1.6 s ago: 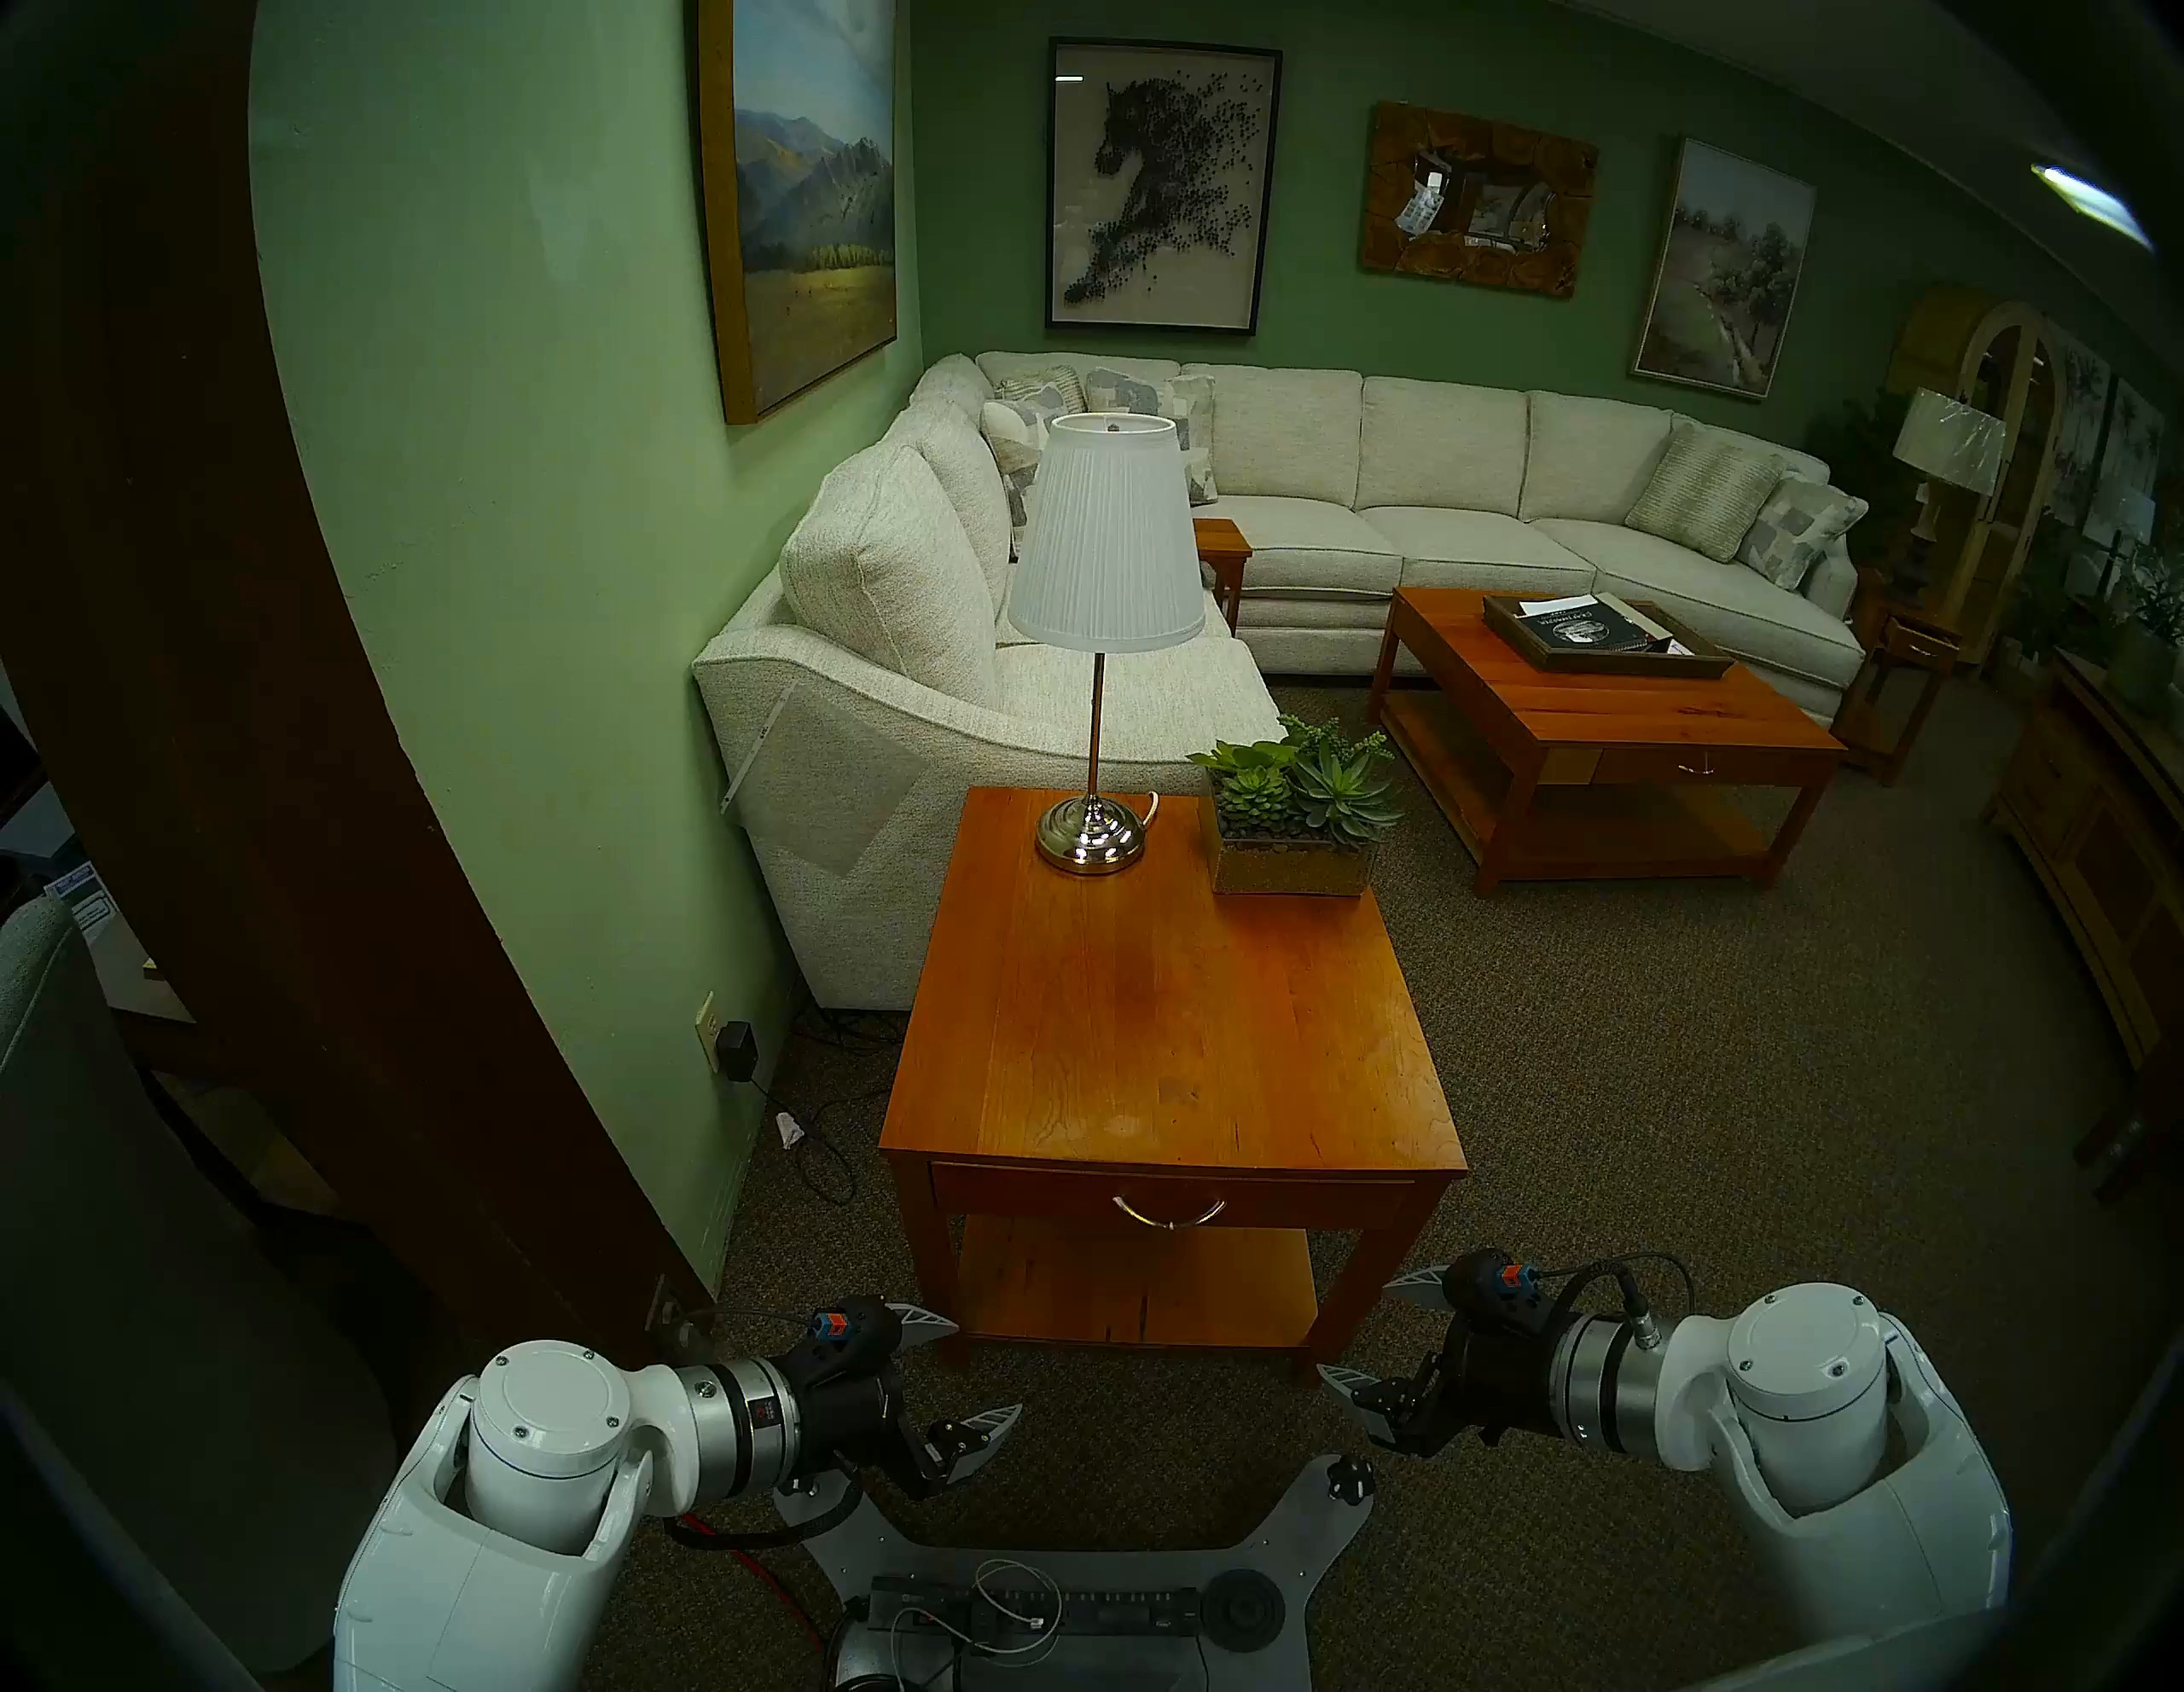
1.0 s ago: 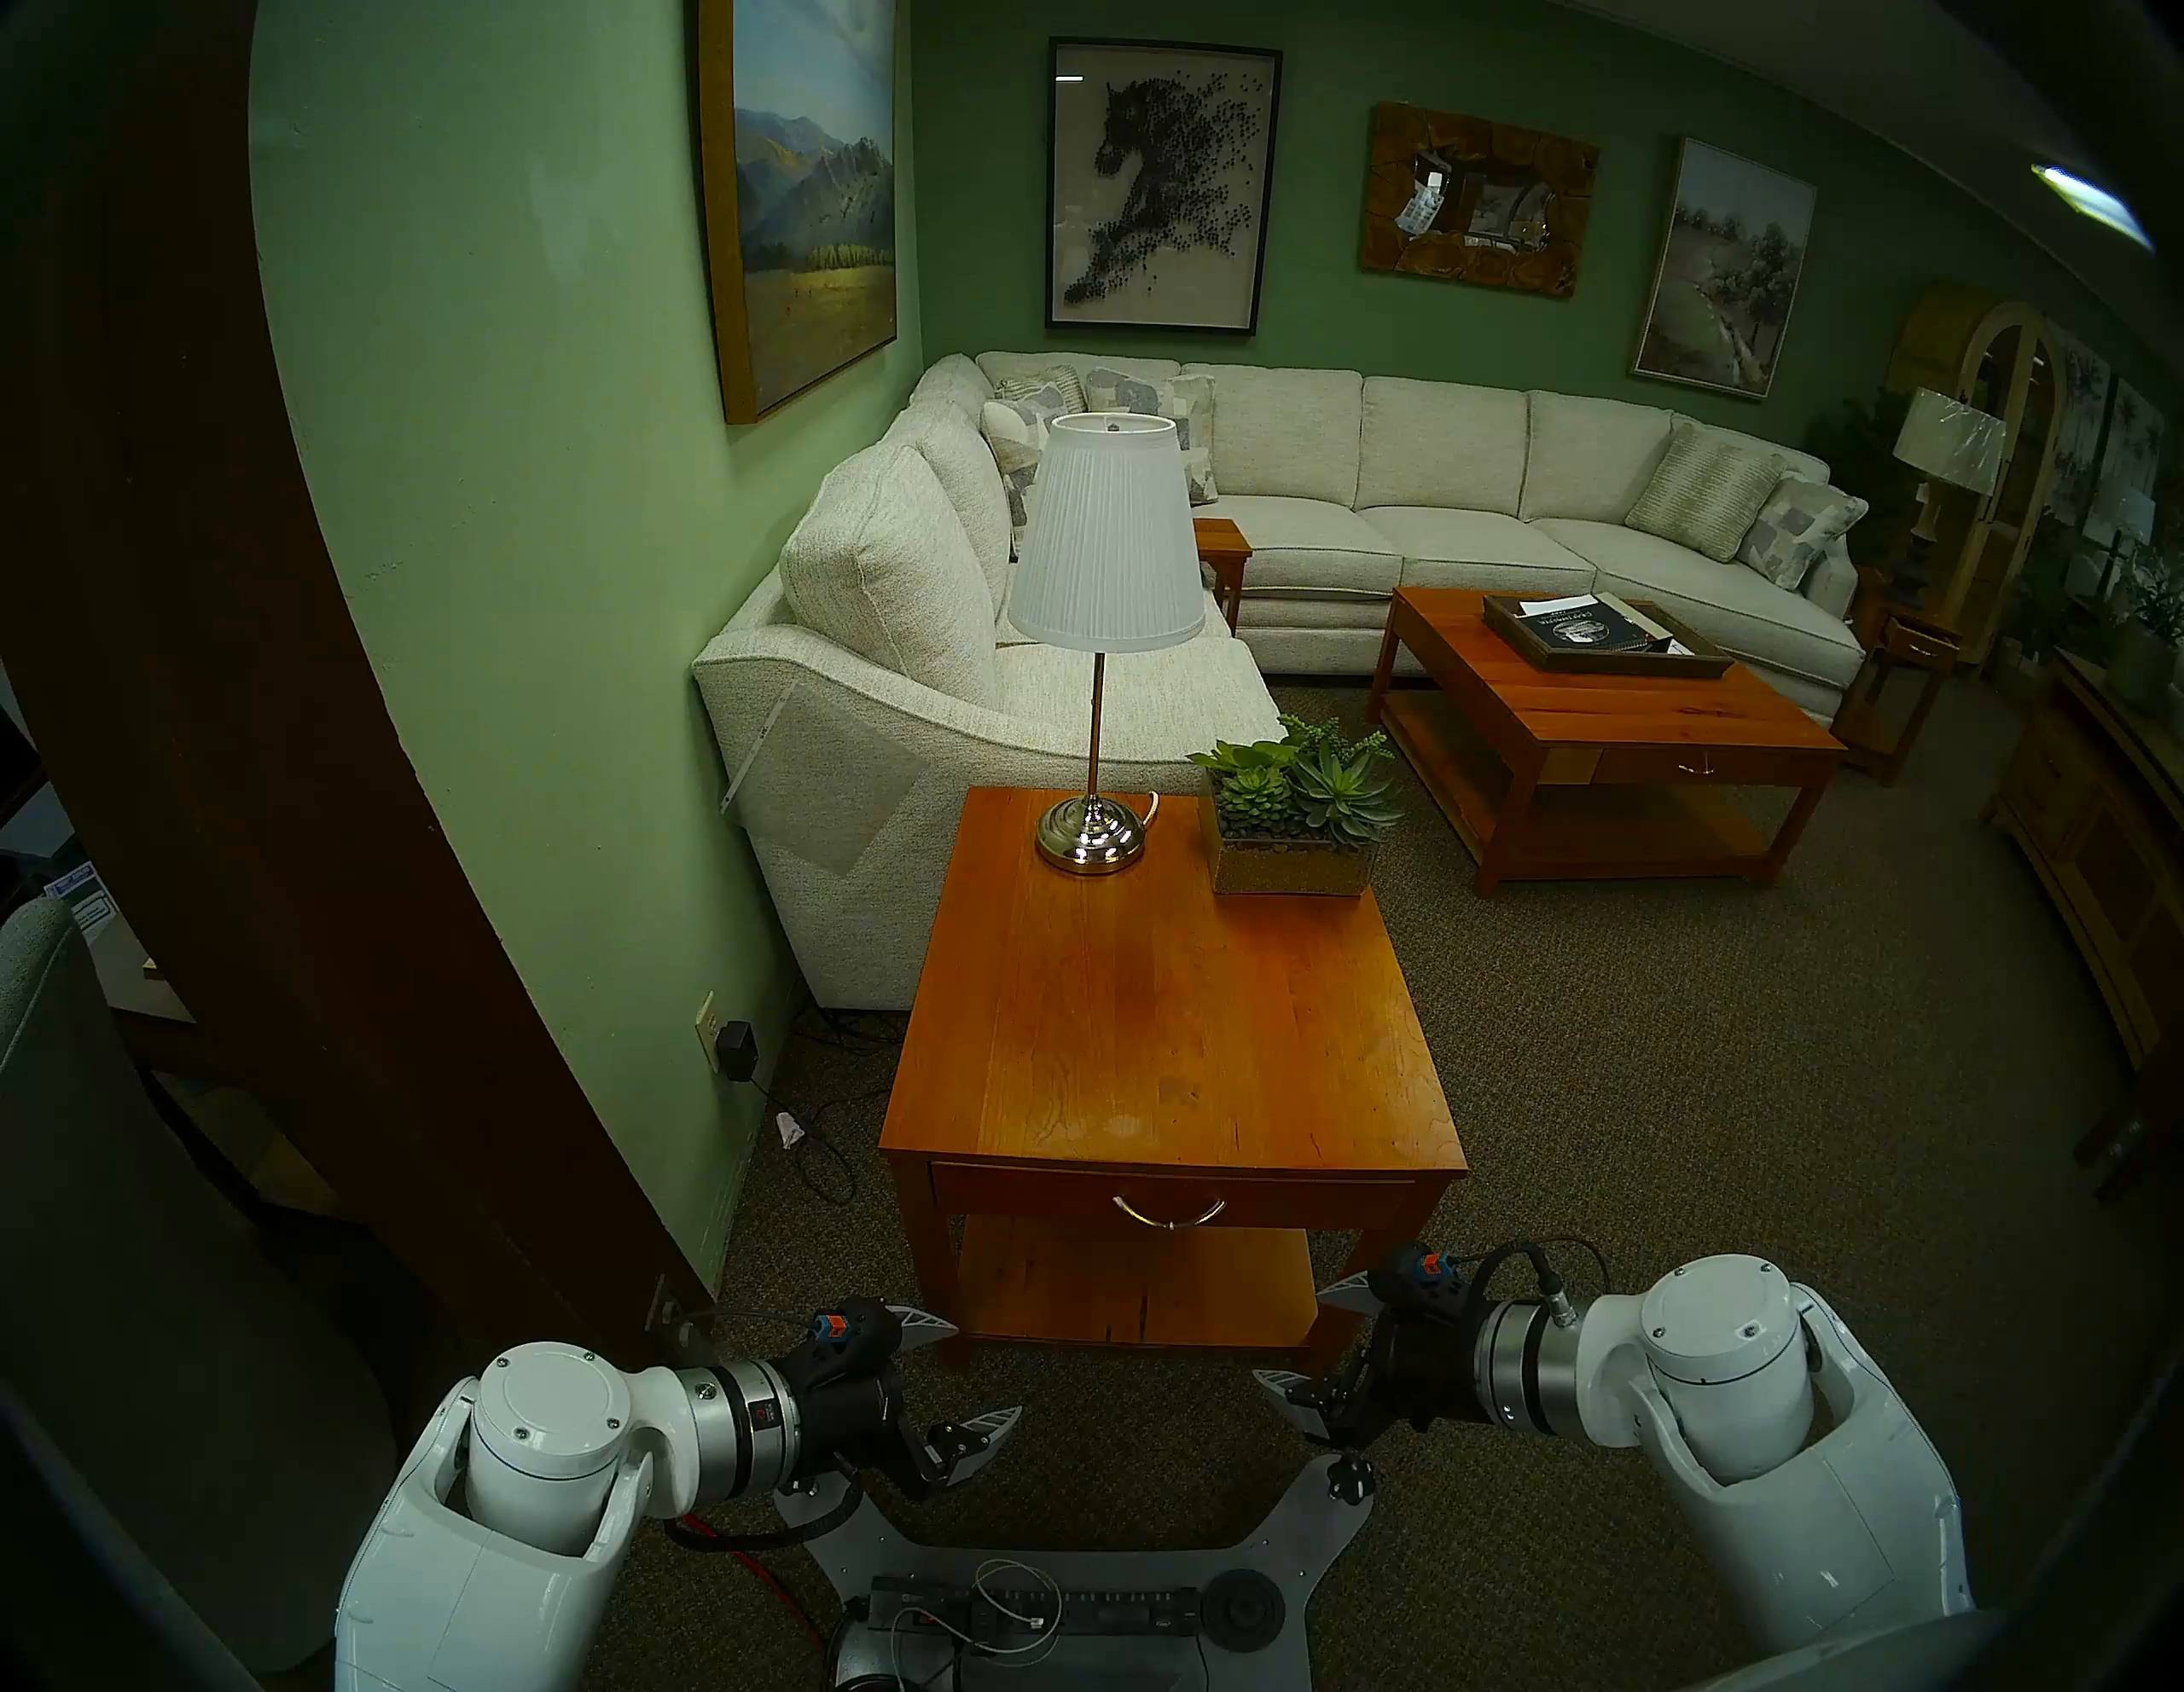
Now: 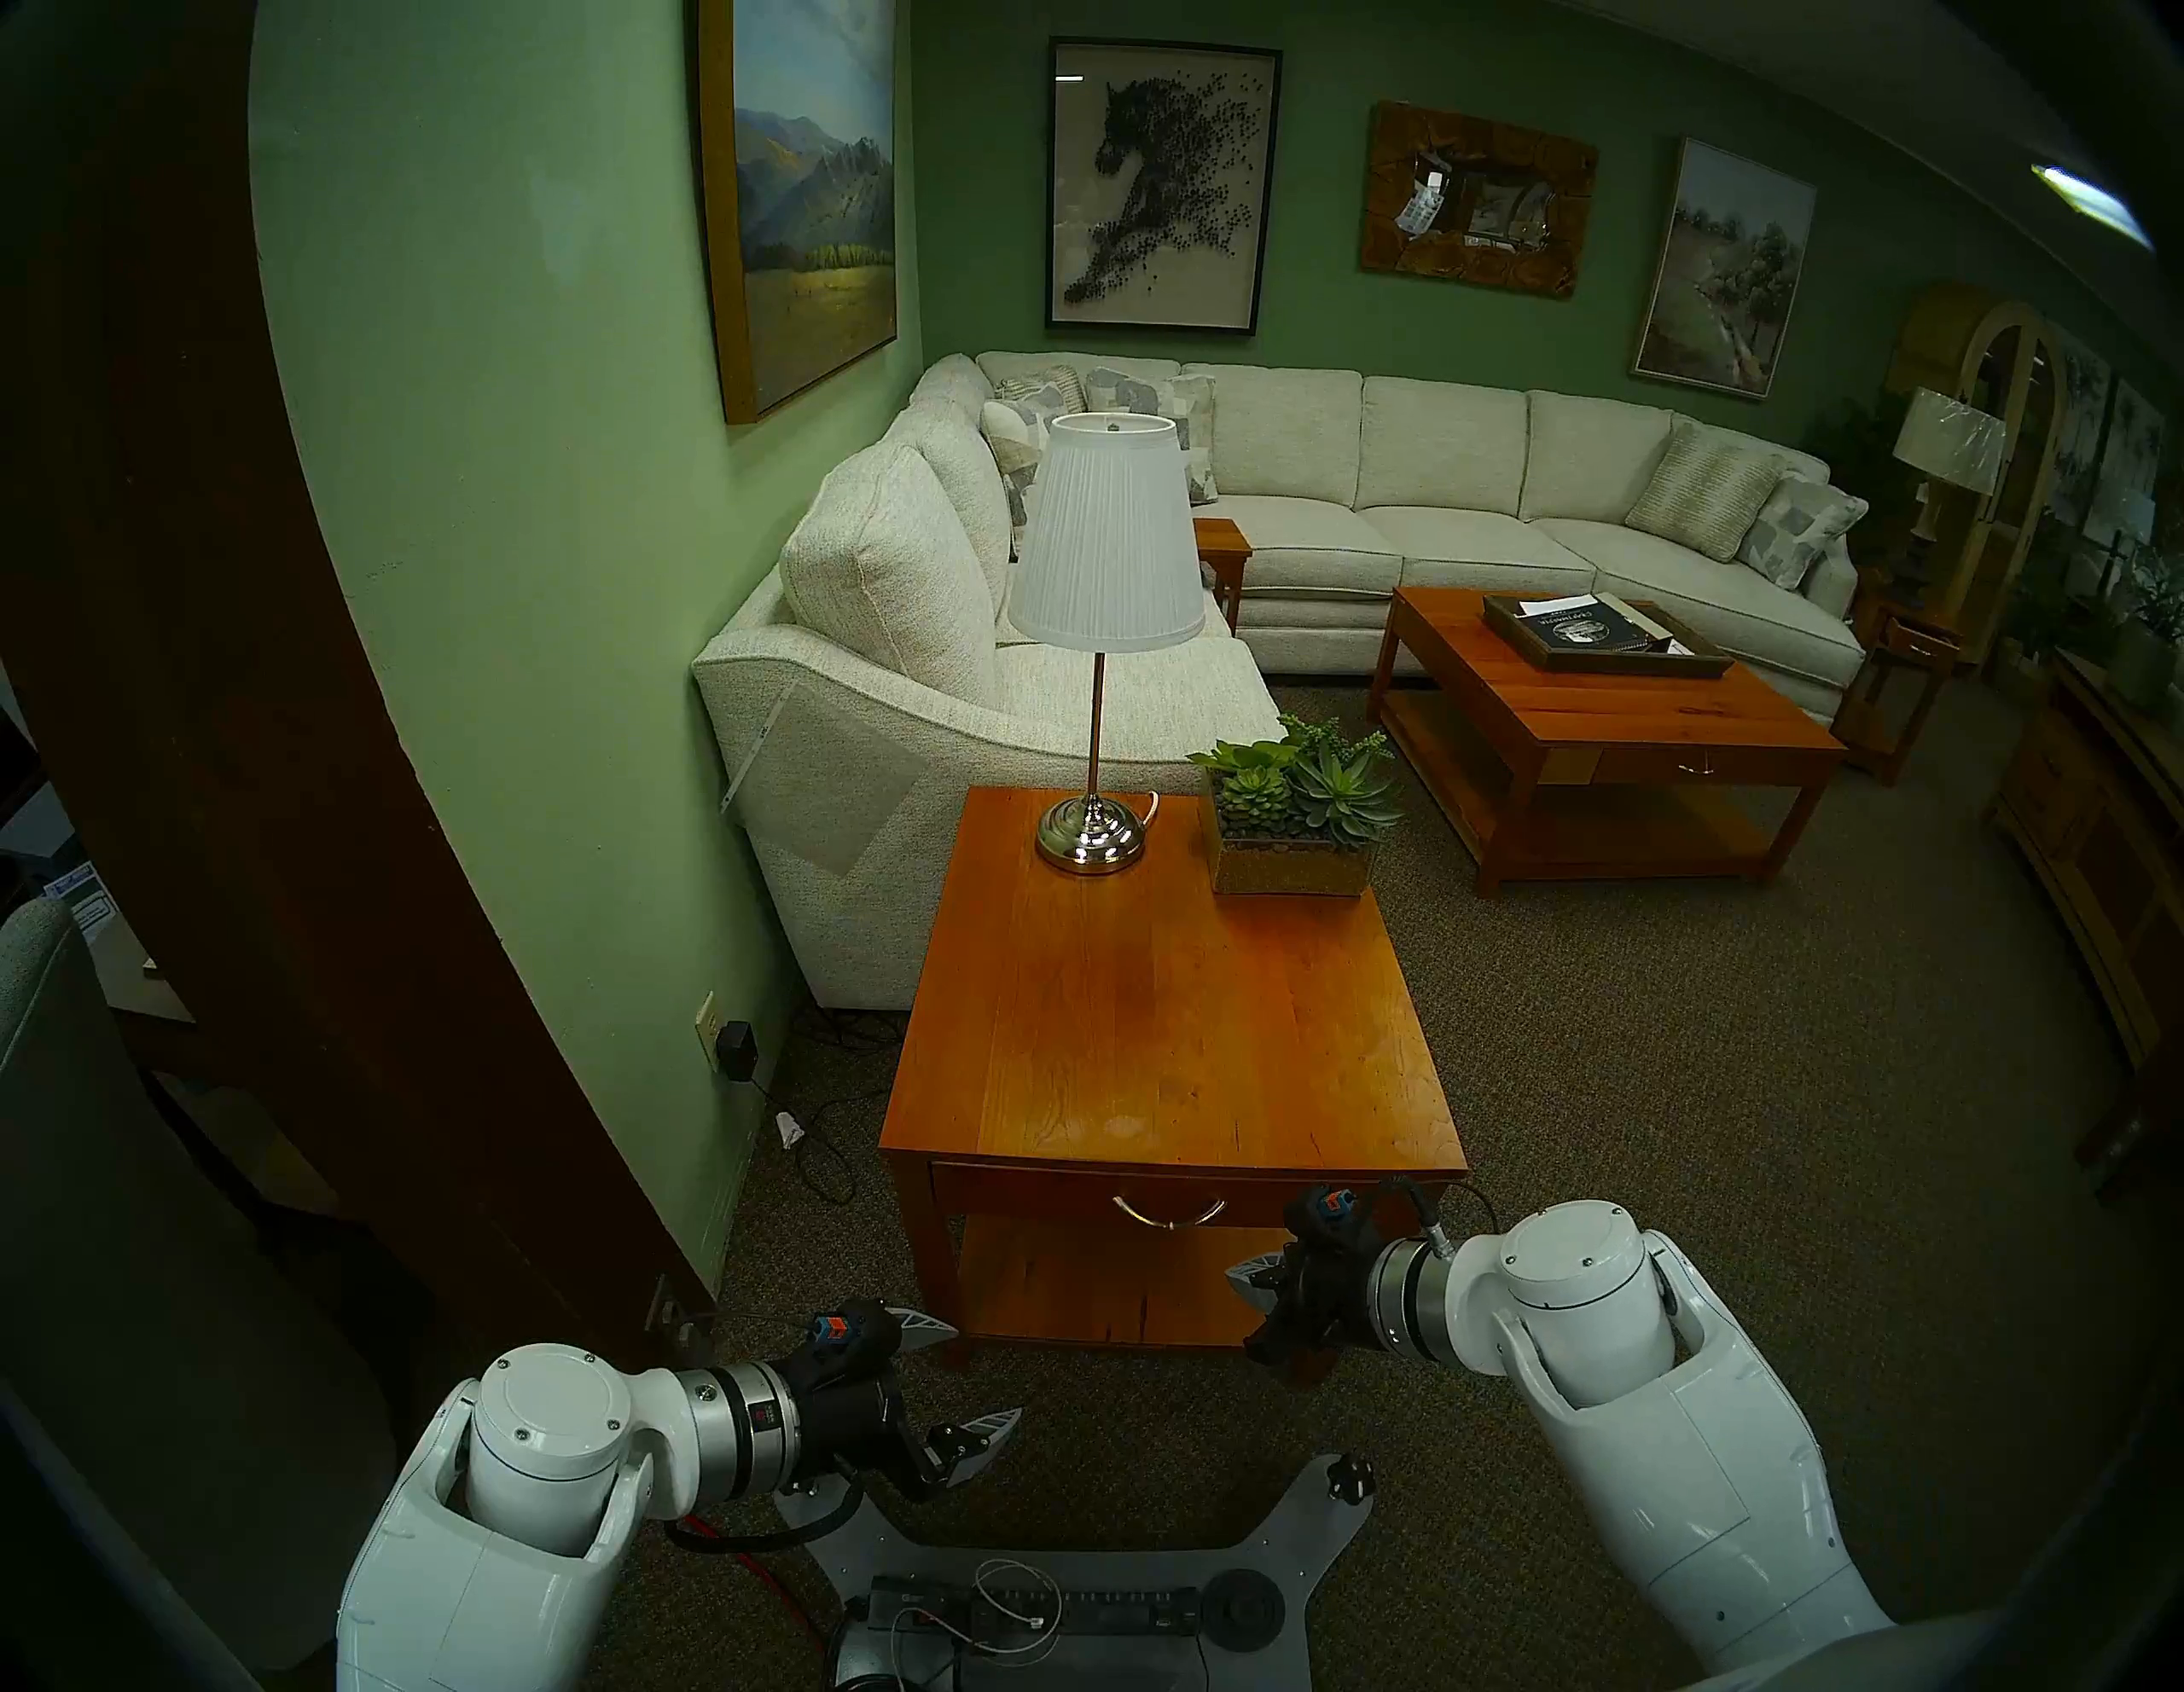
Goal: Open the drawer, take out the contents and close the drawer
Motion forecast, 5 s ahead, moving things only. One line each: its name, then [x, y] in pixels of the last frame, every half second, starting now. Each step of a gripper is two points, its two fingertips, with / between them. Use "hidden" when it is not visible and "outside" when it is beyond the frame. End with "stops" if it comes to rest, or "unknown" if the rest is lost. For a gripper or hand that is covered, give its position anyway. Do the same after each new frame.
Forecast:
robot's right gripper: [1267, 1282]/[1263, 1286] [1228, 1261]/[1227, 1262] [1209, 1235]/[1207, 1236] [1195, 1226]/[1194, 1227] [1185, 1219]/[1183, 1220] [1196, 1200]/[1194, 1200] [1193, 1198]/[1191, 1199] [1193, 1197]/[1191, 1198] [1206, 1240]/[1205, 1241] stops

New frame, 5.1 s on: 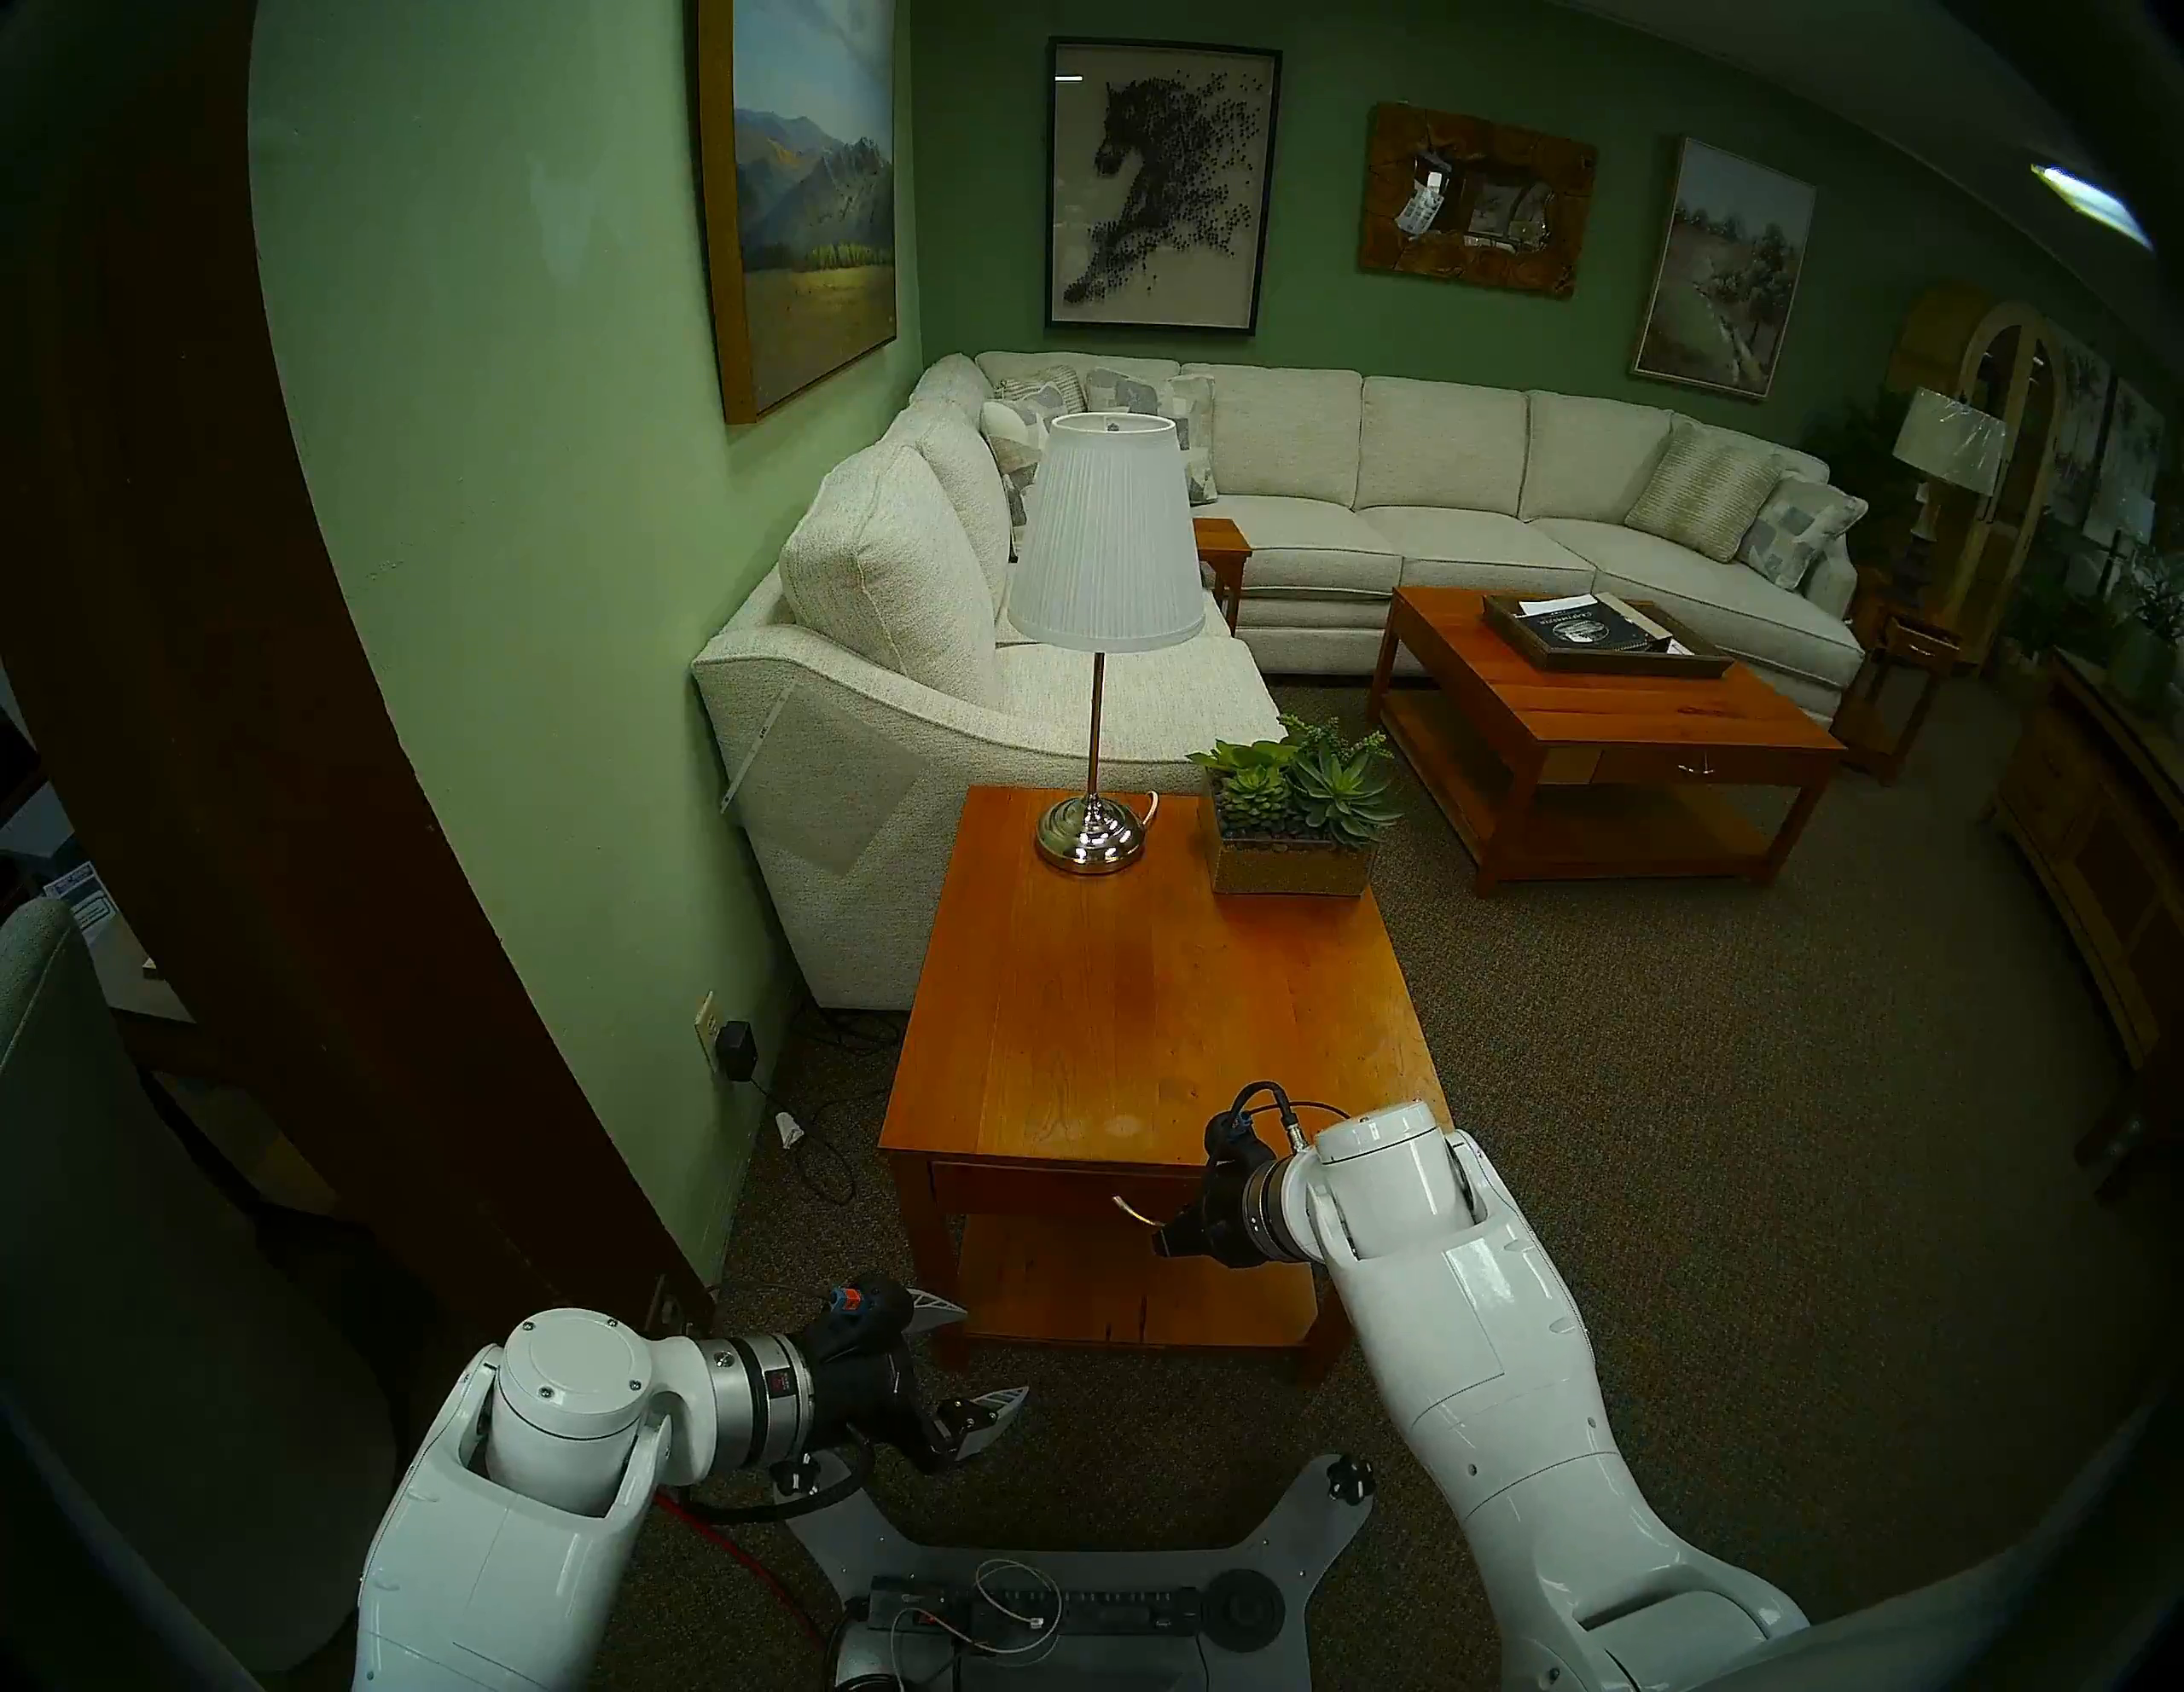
wooden drawer with metal handle: [1167, 1105] [1167, 1105] [1167, 1105] [1167, 1105] [1167, 1105] [1167, 1105] [1167, 1112] [1168, 1133] [1170, 1159] [1170, 1174] [1170, 1180]
robot's right gripper: [1206, 1226]/[1204, 1227] [1209, 1221]/[1207, 1222] [1205, 1220]/[1203, 1221] [1189, 1228]/[1187, 1228] [1188, 1218]/[1186, 1219] [1191, 1219]/[1189, 1220] [1192, 1228]/[1190, 1228] [1194, 1252]/[1192, 1252] [1198, 1299]/[1196, 1300] [1203, 1340]/[1201, 1341] [1231, 1344]/[1229, 1345]

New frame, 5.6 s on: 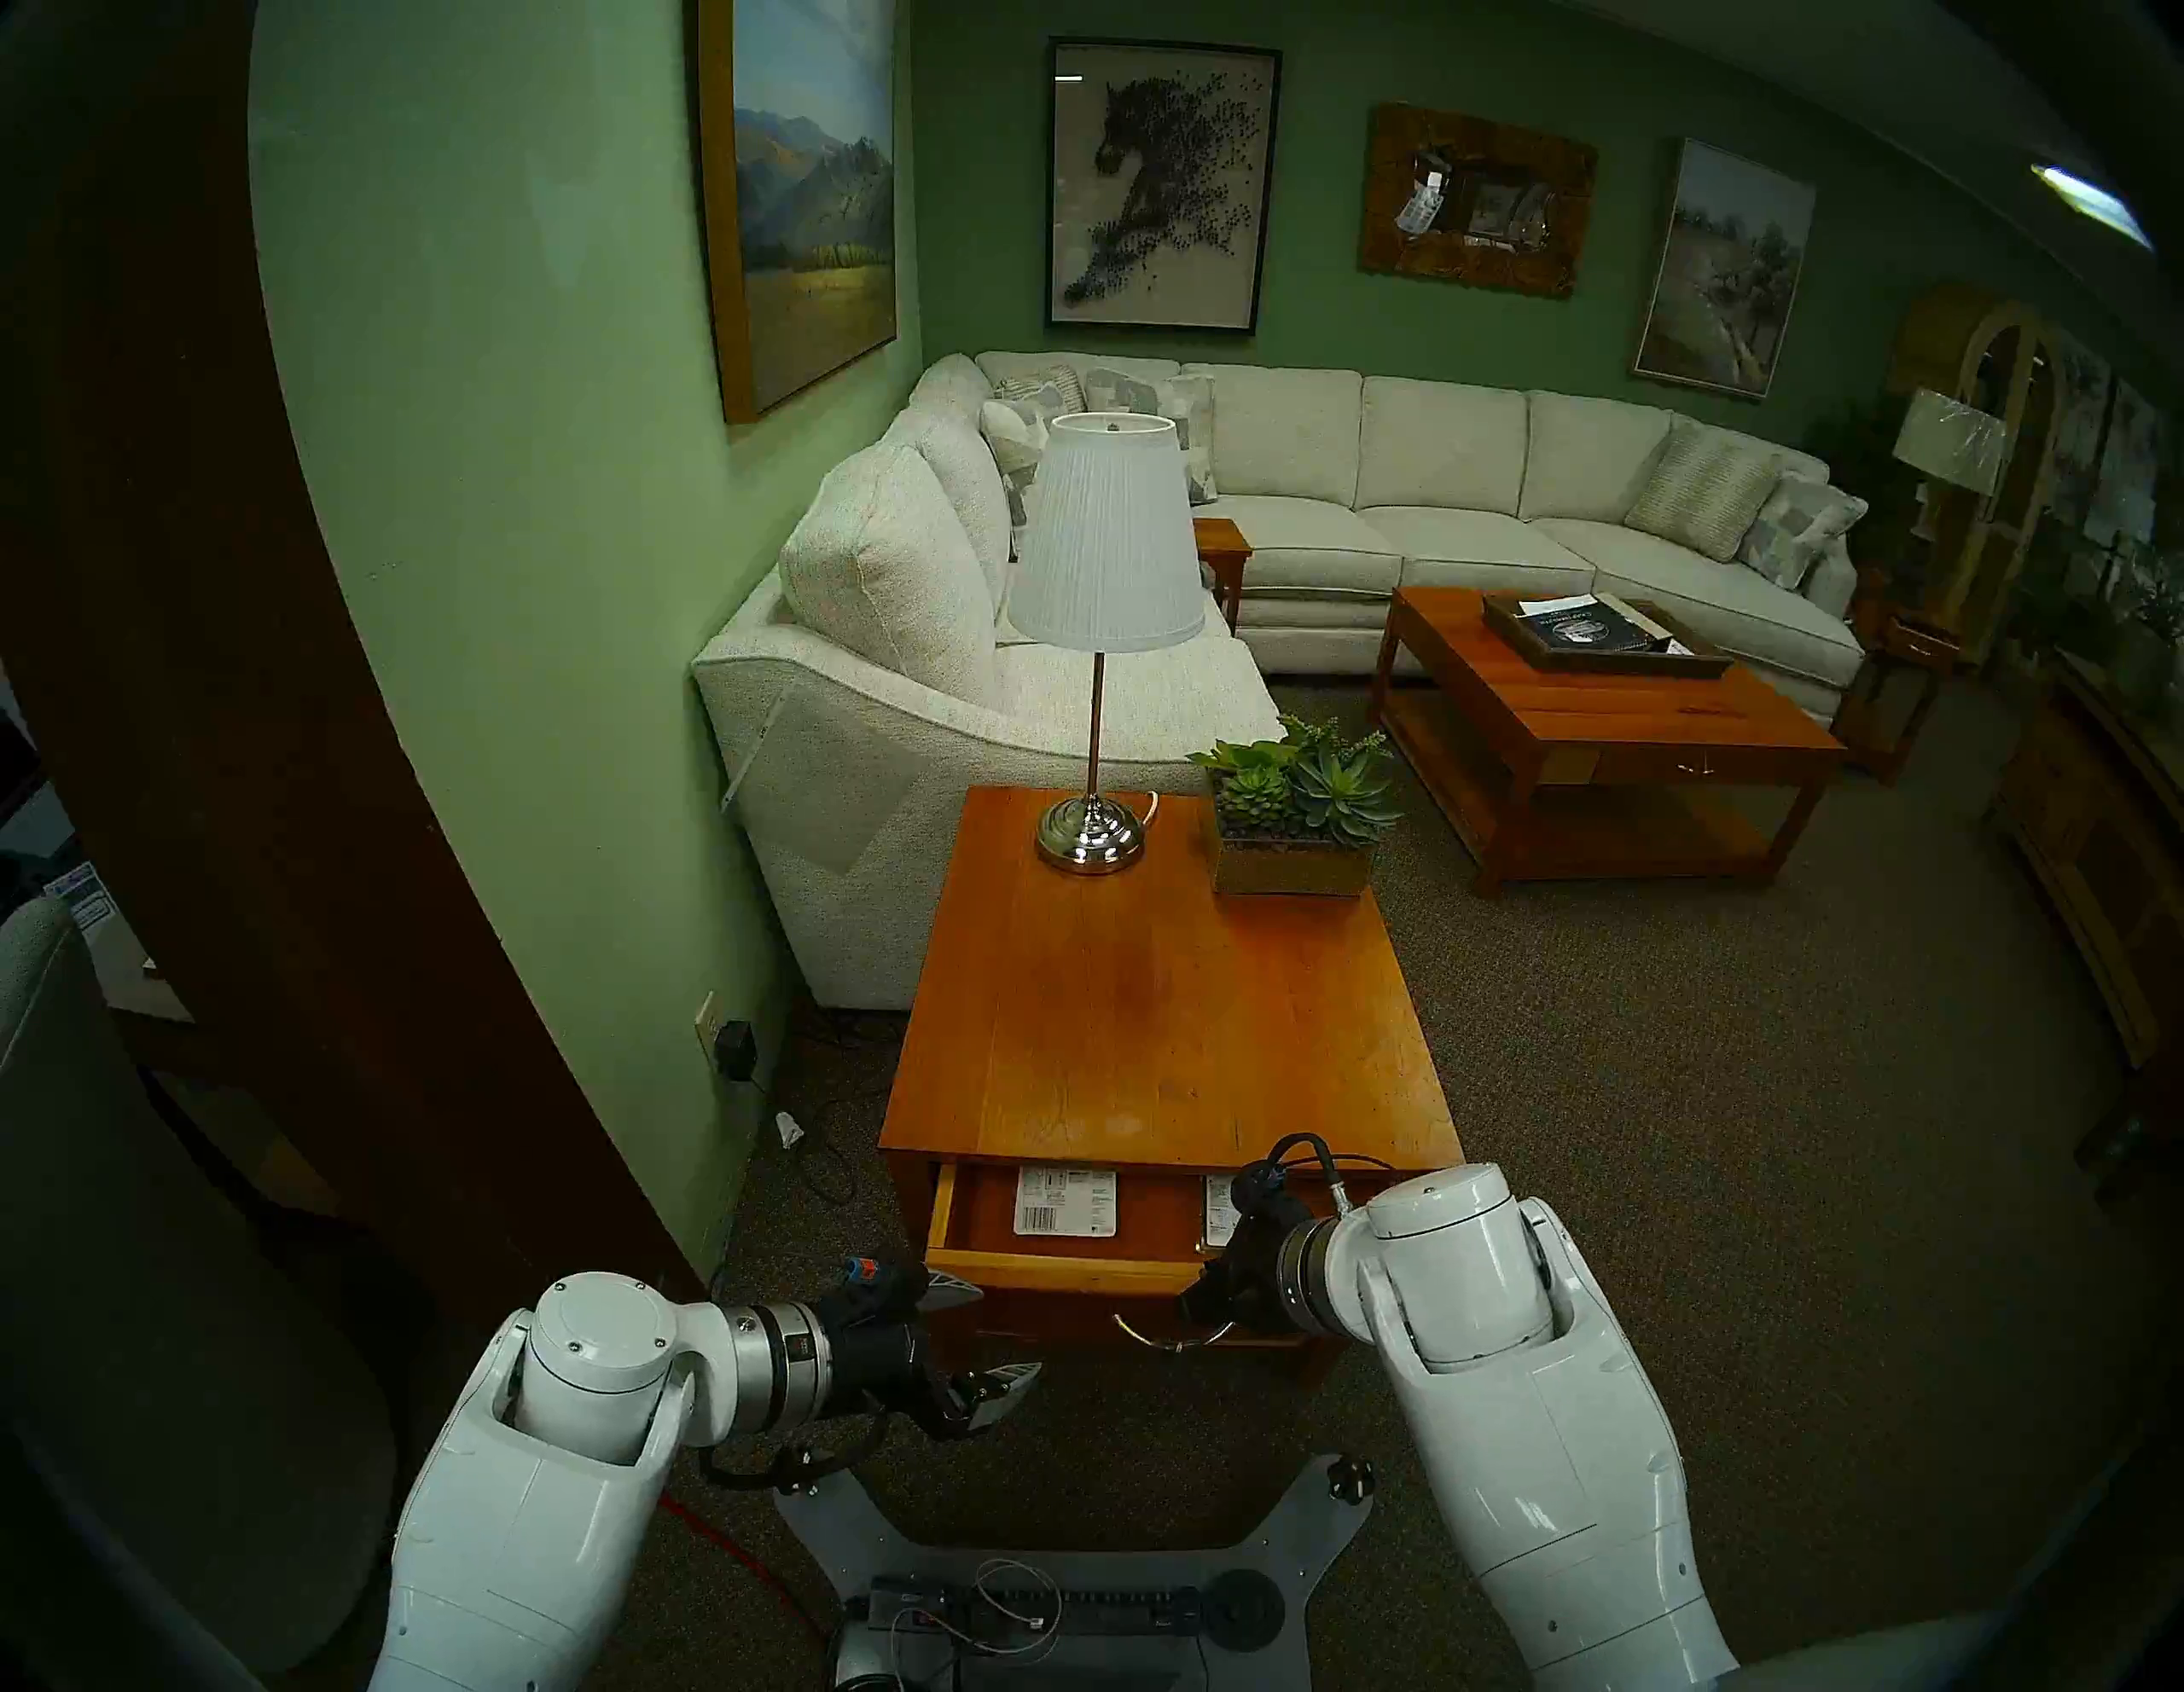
wooden drawer with metal handle: [1170, 1187] [1170, 1187] [1170, 1187] [1170, 1190] [1174, 1230] [1178, 1276] [1181, 1303] stops
clear blister pack with white labels: [1242, 1177] [1242, 1177] [1242, 1177] [1242, 1179] [1244, 1220] [1247, 1267] [1249, 1296] stops
robot's left gripper: [944, 1293]/[997, 1367] [948, 1288]/[1001, 1361] [936, 1281]/[990, 1352] [926, 1280]/[981, 1351] [927, 1283]/[981, 1352] [937, 1283]/[990, 1351] [953, 1286]/[1006, 1357] [952, 1282]/[1005, 1350] [943, 1274]/[997, 1340] [908, 1277]/[959, 1342] [878, 1288]/[925, 1352]
robot's right gripper: [1231, 1281]/[1229, 1281] [1270, 1252]/[1268, 1253] [1282, 1244]/[1280, 1244] [1279, 1260]/[1277, 1261] [1290, 1291]/[1288, 1291] [1305, 1379]/[1303, 1380] [1319, 1320]/[1317, 1321] [1332, 1274]/[1331, 1274] [1353, 1257]/[1286, 1298] [1322, 1249]/[1253, 1285] [1319, 1231]/[1245, 1268]

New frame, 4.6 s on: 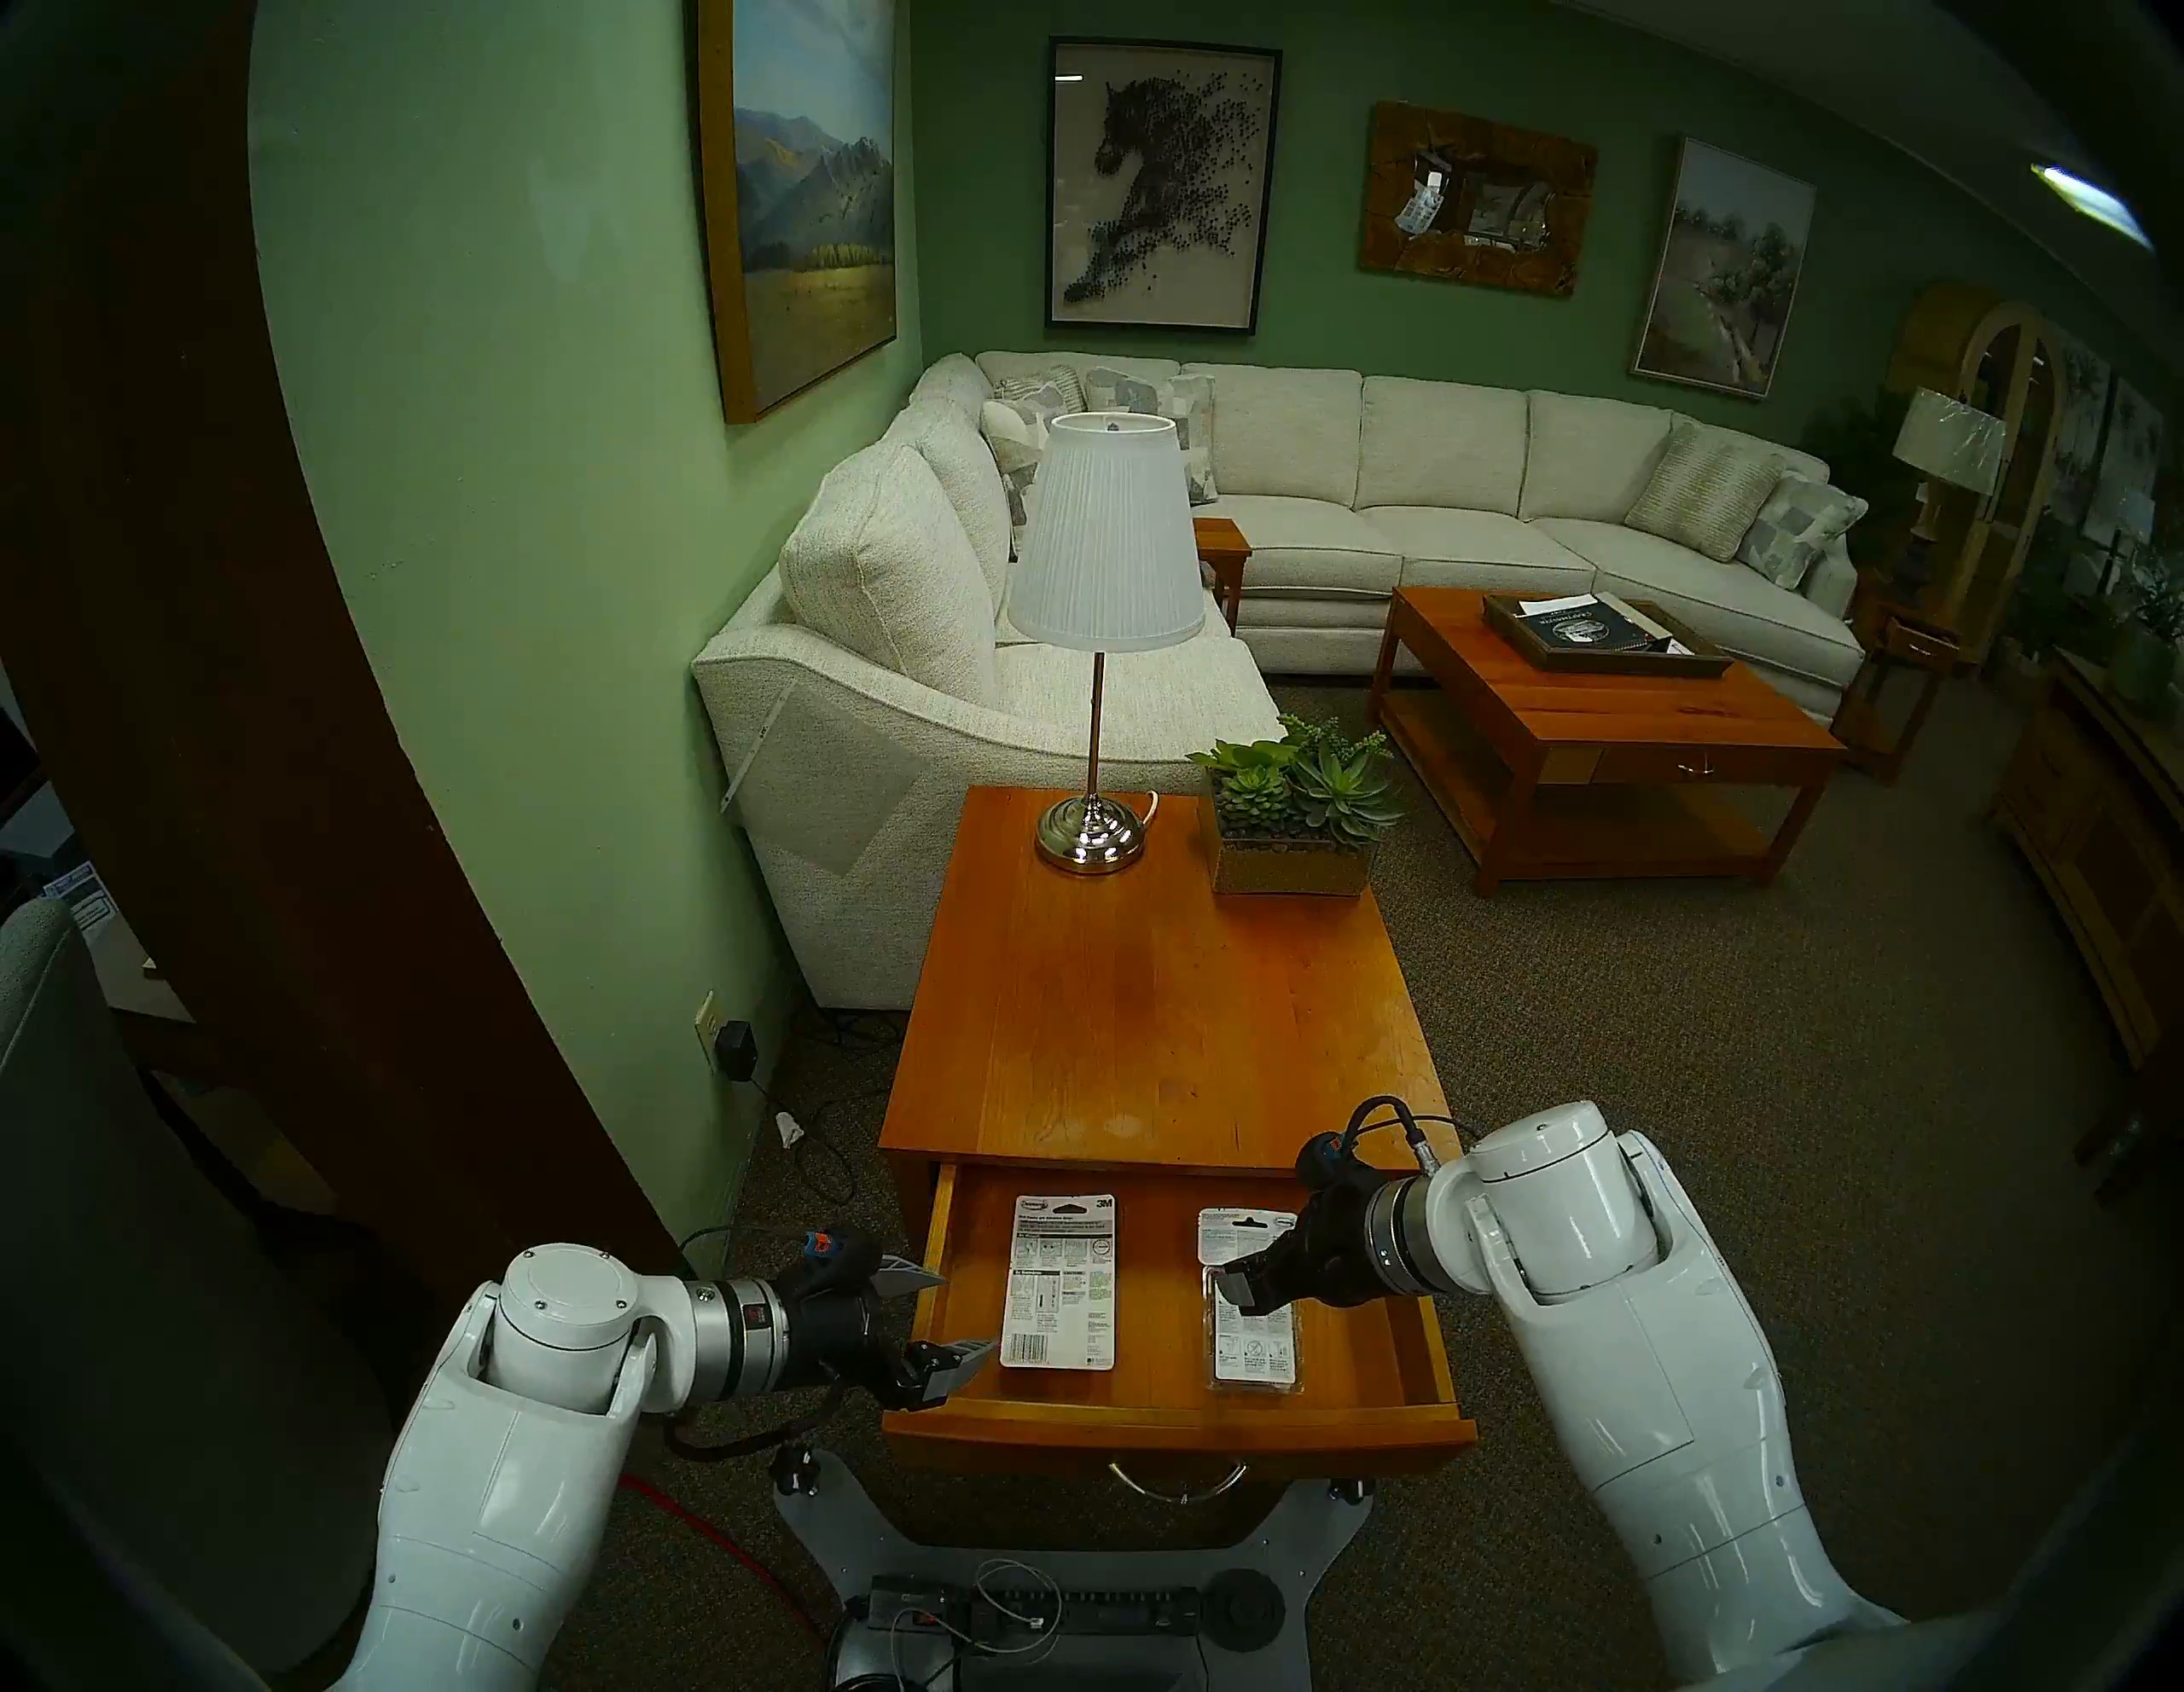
clear blister pack with white labels: [1249, 1296] [1249, 1296] [1249, 1296] [1249, 1296] [1249, 1296] [1249, 1296] [1249, 1296] [1249, 1296] [1233, 1289] [1217, 1282] [1205, 1279]
robot's left gripper: [900, 1278]/[950, 1343] [873, 1291]/[921, 1354] [872, 1255]/[918, 1321] [903, 1191]/[951, 1261] stops
robot's right gripper: [1323, 1242]/[1252, 1279] [1319, 1235]/[1244, 1270] [1321, 1247]/[1245, 1278] [1320, 1252]/[1244, 1280] [1331, 1262]/[1256, 1288] [1348, 1280]/[1275, 1303] [1338, 1256]/[1266, 1277] [1334, 1259]/[1262, 1276] [1308, 1250]/[1237, 1264] [1296, 1268]/[1226, 1282] [1256, 1254]/[1254, 1254]

